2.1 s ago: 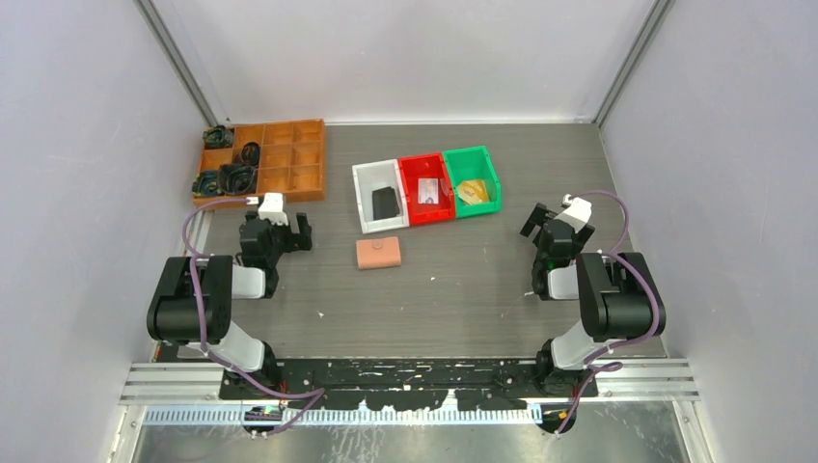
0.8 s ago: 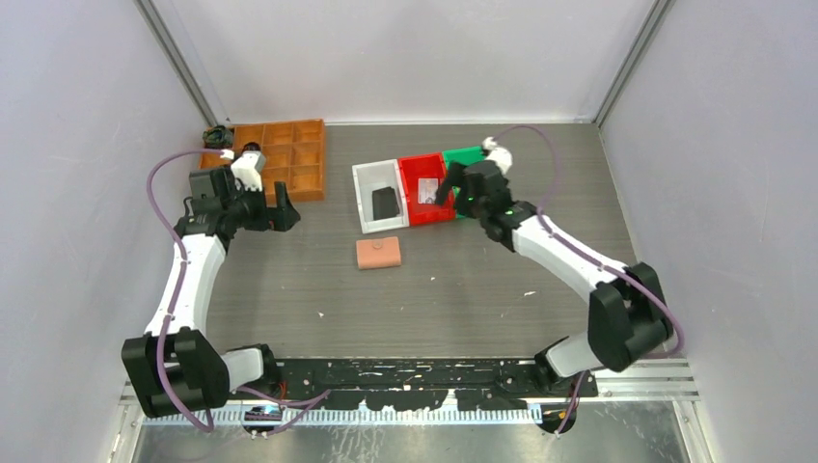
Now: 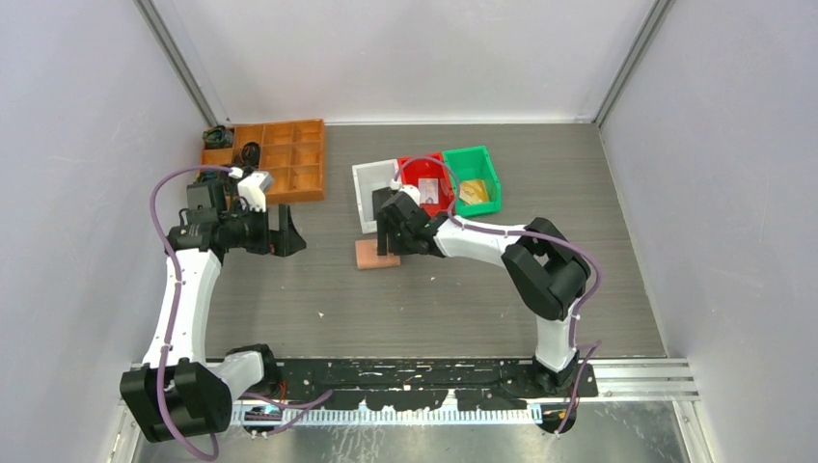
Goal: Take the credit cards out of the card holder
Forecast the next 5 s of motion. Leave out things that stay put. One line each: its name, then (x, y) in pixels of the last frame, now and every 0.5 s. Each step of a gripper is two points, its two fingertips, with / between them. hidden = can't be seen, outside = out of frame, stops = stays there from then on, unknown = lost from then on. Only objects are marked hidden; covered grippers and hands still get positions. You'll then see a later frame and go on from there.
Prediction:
tan leather card holder: (378, 253) (360, 270) (360, 273) (357, 276) (350, 279) (345, 278) (343, 276) (345, 272) (339, 258) (320, 234) (313, 238)
robot's left gripper: (274, 238)/(304, 243) (275, 237)/(304, 241) (272, 233)/(302, 239) (271, 234)/(302, 239) (263, 234)/(295, 238) (258, 233)/(289, 234) (258, 231)/(289, 233) (261, 233)/(291, 233) (279, 254)/(304, 242) (289, 251)/(309, 237) (296, 246)/(307, 236)
robot's right gripper: (379, 251)/(403, 249) (358, 283)/(389, 276) (352, 276)/(381, 256) (359, 296)/(382, 272) (354, 301)/(375, 275) (345, 295)/(362, 273) (334, 288)/(361, 269) (338, 284)/(360, 268) (339, 277)/(362, 264) (313, 254)/(338, 242) (302, 259)/(327, 247)

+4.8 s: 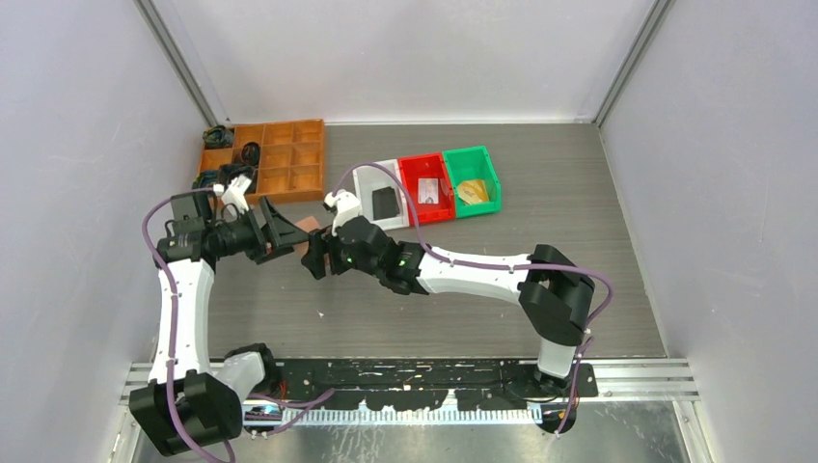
tan leather card holder: (314, 238) (311, 237) (308, 240) (305, 239) (304, 242) (303, 241) (301, 238) (298, 232) (304, 224) (308, 215) (310, 210)
robot's left gripper: (293, 247)/(309, 235) (298, 243)/(303, 239) (292, 240)/(298, 237) (291, 237)/(297, 235) (292, 241)/(298, 239) (289, 241)/(295, 239) (286, 235)/(292, 232) (284, 230)/(291, 227) (292, 225)/(297, 222) (294, 214)/(298, 211) (296, 211)/(299, 209)
robot's right gripper: (305, 259)/(329, 247) (296, 259)/(326, 244) (314, 221)/(342, 212) (309, 245)/(333, 235) (307, 238)/(325, 231) (312, 234)/(315, 232) (325, 235)/(326, 235) (313, 241)/(347, 227) (303, 241)/(340, 230) (318, 231)/(351, 227) (317, 221)/(345, 221)

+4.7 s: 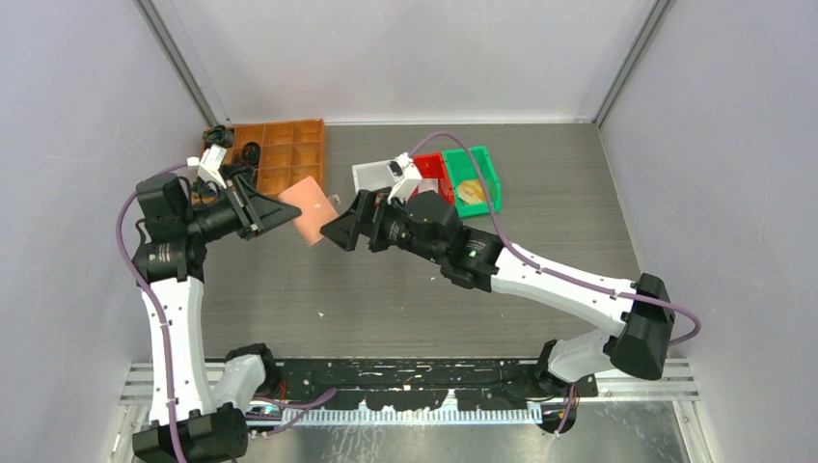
tan leather card holder: (309, 210) (311, 210) (312, 207) (312, 203) (312, 202) (312, 204) (316, 221) (319, 238) (323, 255) (325, 265) (324, 262)
robot's left gripper: (295, 212)/(298, 209) (297, 211)/(300, 209) (297, 209)/(299, 206) (297, 204)/(298, 202) (296, 201)/(297, 199) (298, 205)/(299, 203) (299, 214)/(303, 209) (298, 238)/(311, 253) (298, 234)/(314, 259) (312, 259)/(312, 260) (308, 244)/(308, 245)
robot's right gripper: (323, 228)/(354, 225) (317, 204)/(335, 208) (328, 198)/(333, 201) (339, 196)/(352, 203) (327, 195)/(338, 202) (328, 188)/(329, 190) (338, 212)/(338, 212) (324, 224)/(324, 224) (313, 241)/(314, 241) (301, 236)/(303, 235) (341, 235)/(352, 220)

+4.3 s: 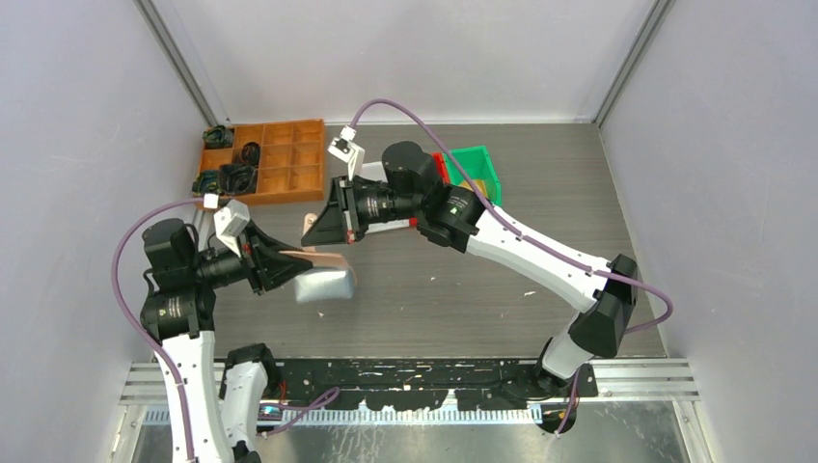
tan leather card holder: (325, 266) (324, 263) (324, 260) (324, 257) (324, 254) (324, 251) (324, 248) (323, 245) (323, 242) stops
robot's left gripper: (310, 254)/(312, 260) (311, 253)/(311, 253) (306, 241)/(306, 242) (306, 232)/(306, 232) (311, 225)/(311, 225) stops
robot's right gripper: (304, 241)/(304, 240) (313, 226)/(327, 217) (366, 265)/(373, 239) (349, 267)/(358, 237) (336, 245)/(350, 216) (345, 264)/(357, 236) (344, 260)/(356, 231) (338, 257)/(348, 231) (338, 274)/(340, 249) (337, 265)/(345, 238) (343, 250)/(360, 222)

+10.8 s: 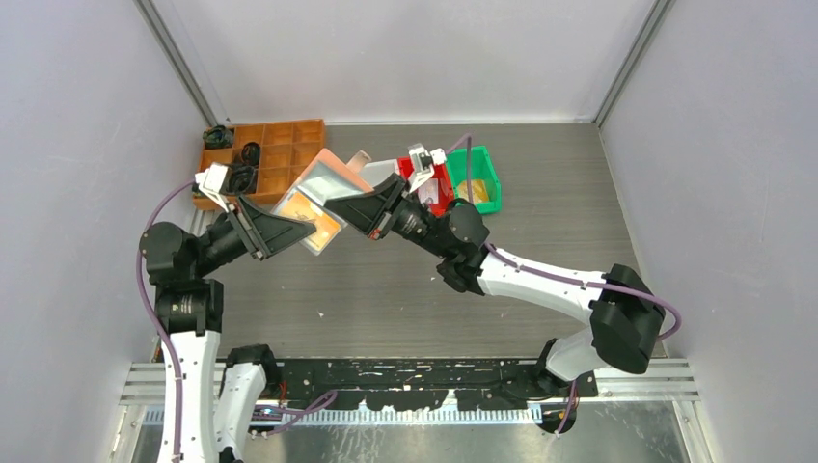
tan leather card holder: (321, 201) (321, 204) (322, 207) (322, 210) (322, 213) (323, 216) (323, 220) (324, 223) (324, 226) (324, 229) (322, 237)
robot's left gripper: (313, 222)/(314, 222) (311, 221)/(313, 220) (312, 237)/(315, 239) (304, 236)/(310, 240) (290, 244)/(298, 249) (292, 250)/(300, 257) (305, 243)/(319, 251) (310, 233)/(316, 237) (315, 236)/(318, 238) (311, 232)/(315, 233) (303, 242)/(309, 241)
robot's right gripper: (326, 201)/(326, 201) (327, 206)/(335, 199) (341, 207)/(348, 196) (332, 234)/(344, 210) (310, 251)/(329, 225) (315, 245)/(316, 243) (326, 239)/(327, 239) (333, 227)/(333, 227) (336, 230)/(337, 229) (346, 231)/(373, 216) (343, 229)/(368, 220)

